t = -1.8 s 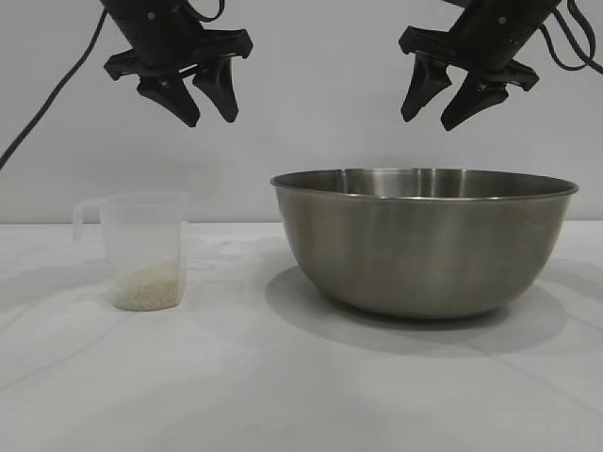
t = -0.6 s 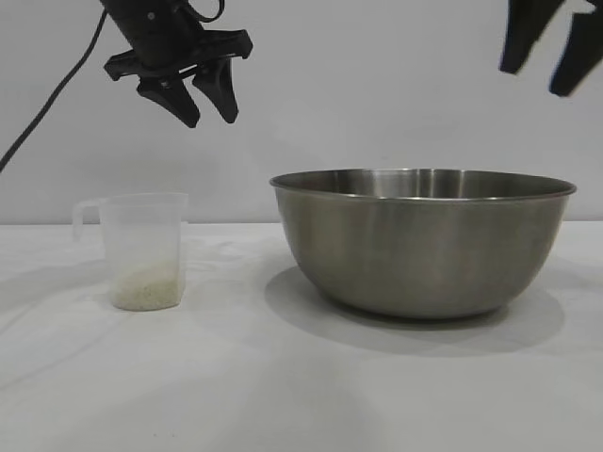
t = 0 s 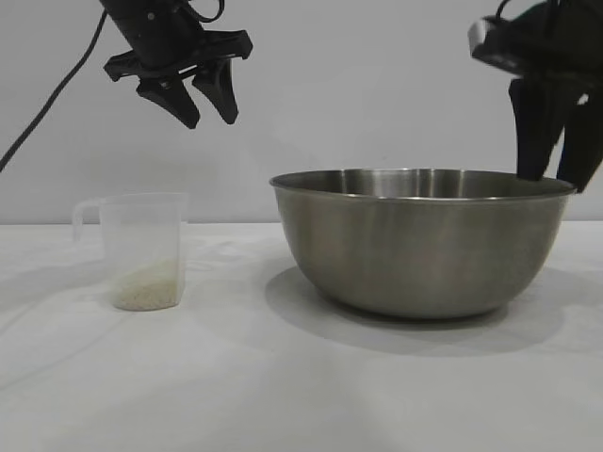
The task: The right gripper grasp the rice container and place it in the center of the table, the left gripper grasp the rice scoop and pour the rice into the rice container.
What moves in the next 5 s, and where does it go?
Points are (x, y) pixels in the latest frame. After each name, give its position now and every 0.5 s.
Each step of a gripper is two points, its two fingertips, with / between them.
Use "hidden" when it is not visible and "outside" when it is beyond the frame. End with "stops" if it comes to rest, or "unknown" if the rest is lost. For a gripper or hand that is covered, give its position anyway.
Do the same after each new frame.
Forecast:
stainless steel bowl: (423, 241) (423, 241) (391, 252) (379, 256) stops
left gripper: (193, 126)/(231, 121) (191, 127)/(230, 123) (191, 127)/(230, 123) (191, 128)/(229, 124) (190, 128)/(229, 125) (190, 130)/(229, 126) (190, 130)/(229, 126) (190, 129)/(228, 125) (189, 127)/(226, 124) (204, 72)/(242, 67) (181, 24)/(223, 24)
right gripper: (529, 180)/(570, 191) (539, 226)/(564, 233) (497, 237)/(517, 241) (466, 175)/(498, 183) (476, 86)/(519, 99) (589, 62)/(601, 75) outside outside outside outside outside

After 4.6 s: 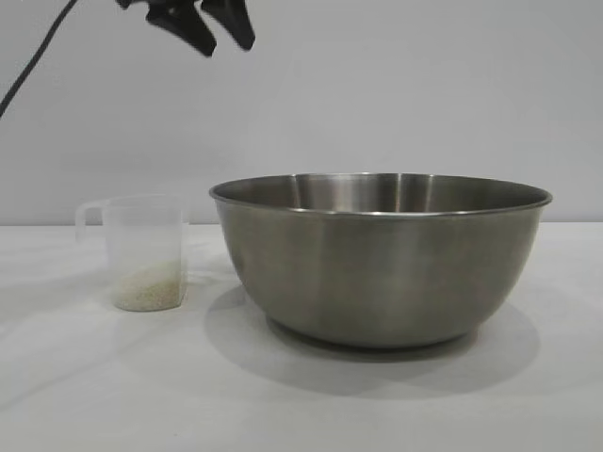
left gripper: (209, 54)/(248, 48) (168, 23)/(209, 23) (114, 62)/(140, 53) (60, 101)/(71, 84) (44, 154)/(48, 129) (58, 217)/(61, 187) (73, 280)/(74, 245) (92, 277)/(102, 252) (108, 258)/(129, 237) (109, 251)/(133, 231) (107, 247)/(132, 227)

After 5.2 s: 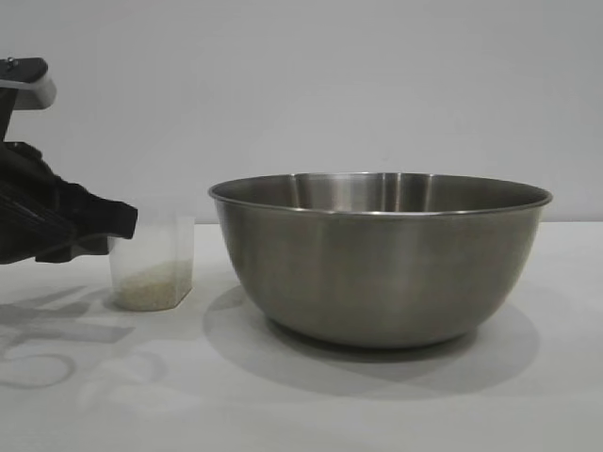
clear plastic measuring cup: (149, 250) (147, 244) (154, 210) (208, 129) (272, 59) (312, 80) (322, 92) (313, 75) (299, 51) (285, 26) (220, 95)
left gripper: (107, 245)/(133, 223) (108, 226)/(136, 205) (114, 186)/(140, 172) (178, 94)/(193, 79) (256, 10)/(263, 0) (314, 20)/(327, 12) (341, 32)/(358, 20) (320, 25)/(337, 16) (282, 14)/(296, 8) (245, 2)/(255, 1) (174, 75)/(183, 68)

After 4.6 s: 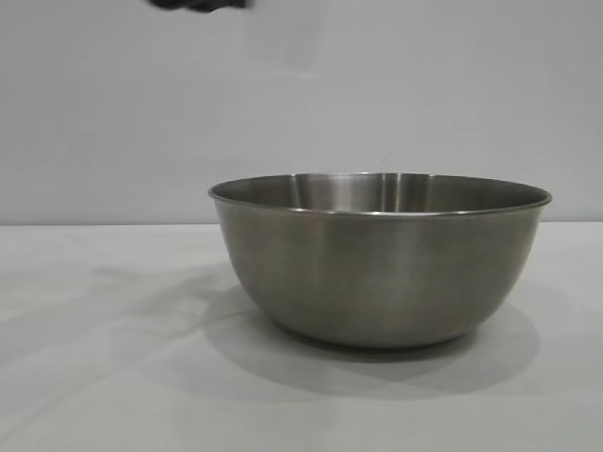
clear plastic measuring cup: (284, 24) (211, 104) (138, 185) (80, 250) stops
left gripper: (240, 1)/(251, 0) (165, 85)/(174, 77) (89, 169)/(97, 155) (28, 236)/(36, 217) outside outside outside outside outside outside outside

